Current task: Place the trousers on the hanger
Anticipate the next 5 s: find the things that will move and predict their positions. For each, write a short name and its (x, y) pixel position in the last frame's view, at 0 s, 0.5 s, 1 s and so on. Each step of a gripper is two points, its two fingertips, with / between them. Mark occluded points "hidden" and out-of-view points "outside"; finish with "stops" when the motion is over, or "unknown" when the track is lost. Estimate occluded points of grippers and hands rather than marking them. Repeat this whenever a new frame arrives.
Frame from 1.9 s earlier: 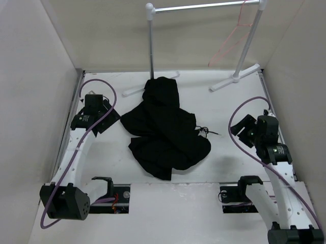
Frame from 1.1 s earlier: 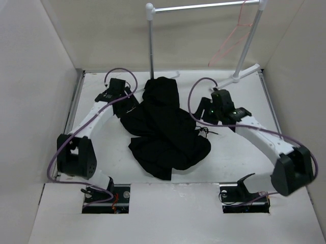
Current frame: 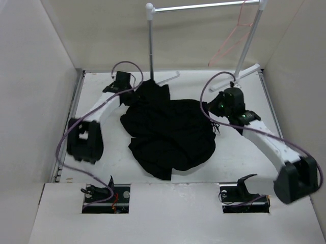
black trousers: (167, 131) (158, 122) (173, 125) (178, 126) (178, 126) (176, 125) (169, 120) stops
robot's left gripper: (136, 101)/(137, 100) (84, 67)/(86, 66) (102, 82)/(105, 81) (96, 117)/(105, 110) (101, 123)/(107, 116) (99, 120)/(100, 119) (81, 96)/(82, 95) (90, 83)/(94, 76) (114, 115)/(120, 108) (133, 159)/(141, 151) (142, 150)/(143, 148)
robot's right gripper: (206, 106)/(206, 106) (229, 102)/(229, 102) (243, 98)/(243, 98) (240, 103)/(240, 103) (237, 106)/(237, 106) (236, 108)/(236, 108) (238, 107)/(238, 107) (238, 91)/(238, 91) (237, 84)/(243, 93) (235, 124)/(240, 130) (232, 127)/(232, 127)

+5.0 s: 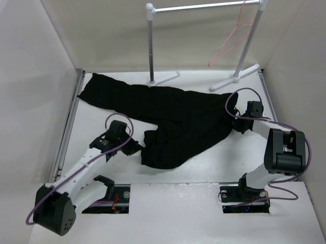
black trousers: (168, 118) (164, 116) (160, 119) (160, 121) (161, 121) (164, 124) (163, 127) (162, 128) (162, 128) (161, 125) (161, 125)
robot's left gripper: (141, 147)/(142, 146) (143, 104)/(145, 103) (130, 138)/(136, 135) (108, 166)/(113, 158) (111, 157)/(112, 155) (85, 135)/(86, 133) (79, 151)/(87, 140) (77, 146)/(81, 136) (82, 142)/(83, 140) (71, 118)/(72, 114) (81, 139)/(85, 130)
robot's right gripper: (232, 126)/(232, 126) (233, 125)/(233, 125) (235, 123)/(235, 123) (236, 123)/(236, 123) (240, 122)/(240, 122) (248, 133)/(248, 133) (258, 126)/(261, 138) (227, 122)/(227, 123) (210, 137)/(215, 141) (217, 139)/(225, 146) (236, 144)/(240, 150)

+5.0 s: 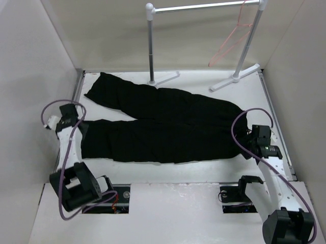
black trousers: (161, 125) (161, 125) (161, 122) (162, 115) (164, 107) (168, 101) (168, 101) (168, 101) (167, 105) (163, 120) (162, 122)
robot's left gripper: (80, 141)/(83, 133) (86, 162)/(88, 154) (84, 153)/(84, 152) (72, 123)/(72, 122) (83, 78)/(84, 77) (96, 73)/(102, 65) (91, 102)/(96, 90) (95, 96)/(97, 90) (91, 106)/(92, 105) (78, 134)/(78, 132) (85, 129)/(91, 119)
robot's right gripper: (236, 144)/(240, 151) (236, 147)/(240, 154) (239, 148)/(239, 148) (241, 139)/(241, 139) (242, 112)/(242, 112) (238, 92)/(243, 100) (234, 108)/(238, 114) (231, 111)/(236, 120) (240, 121)/(240, 121) (242, 122)/(242, 122) (244, 124)/(247, 132)

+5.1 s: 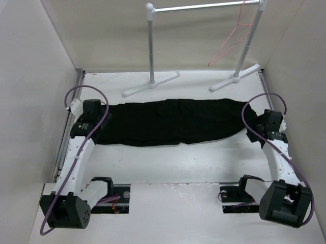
black trousers: (162, 122) (162, 122) (163, 122) (170, 125) (177, 130) (181, 132) (173, 130) (156, 127) (135, 128) stops
robot's left gripper: (98, 126)/(105, 116) (119, 136)/(128, 128) (124, 132)/(131, 125) (124, 141)/(131, 135) (118, 142)/(126, 134) (114, 137)/(121, 129) (101, 123)/(109, 114) (75, 97)/(82, 86) (61, 100)/(66, 87) (97, 127)/(102, 121) (105, 127)/(107, 124)
robot's right gripper: (244, 123)/(247, 132) (246, 121)/(251, 132) (245, 126)/(245, 126) (247, 125)/(247, 125) (263, 120)/(263, 120) (265, 132)/(265, 132) (234, 112)/(234, 112) (158, 89)/(159, 89) (104, 119)/(113, 119) (171, 107)/(174, 107) (176, 136)/(183, 137)

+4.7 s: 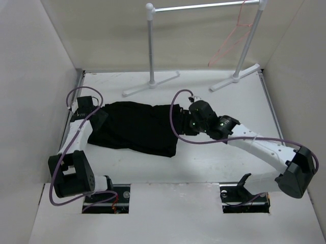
robot's left gripper: (100, 126)/(106, 118) (103, 121)/(104, 119) (89, 126)/(90, 124) (103, 129)/(106, 124) (97, 121)/(98, 119) (92, 139)/(96, 131) (112, 124)/(115, 121) (105, 138)/(108, 133) (127, 128)/(132, 124) (122, 143)/(127, 138) (125, 139)/(130, 134)
robot's right gripper: (174, 130)/(180, 130) (176, 135)/(185, 137) (171, 142)/(177, 143) (171, 143)/(178, 145) (175, 145)/(175, 145) (176, 145)/(182, 146) (167, 141)/(167, 141) (174, 147)/(176, 147) (161, 119)/(161, 119) (169, 118)/(172, 119) (174, 145)/(179, 146)

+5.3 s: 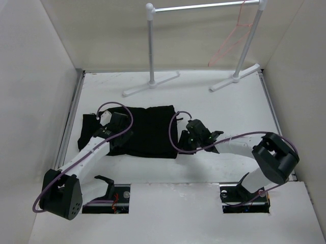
black trousers: (130, 133) (139, 133) stops
pink wire hanger: (234, 38) (234, 38) (234, 38) (234, 38) (233, 36) (230, 38) (220, 67) (207, 107) (208, 121) (204, 125) (199, 130)
robot's left gripper: (125, 138)/(130, 133) (128, 138)/(134, 133) (130, 129)/(133, 128) (136, 128)/(139, 126) (137, 130)/(141, 128) (138, 128)/(145, 123) (154, 102)/(162, 98) (193, 100)/(201, 99) (201, 107)/(207, 107) (205, 113)/(207, 113) (194, 120)/(195, 120)
robot's right gripper: (175, 151)/(178, 152) (188, 149)/(188, 149) (202, 120)/(203, 121) (221, 49)/(227, 54) (217, 48)/(218, 49) (217, 43)/(217, 43) (204, 84)/(204, 84) (197, 122)/(197, 123) (198, 133)/(198, 133) (198, 135)/(199, 136) (203, 134)/(203, 134)

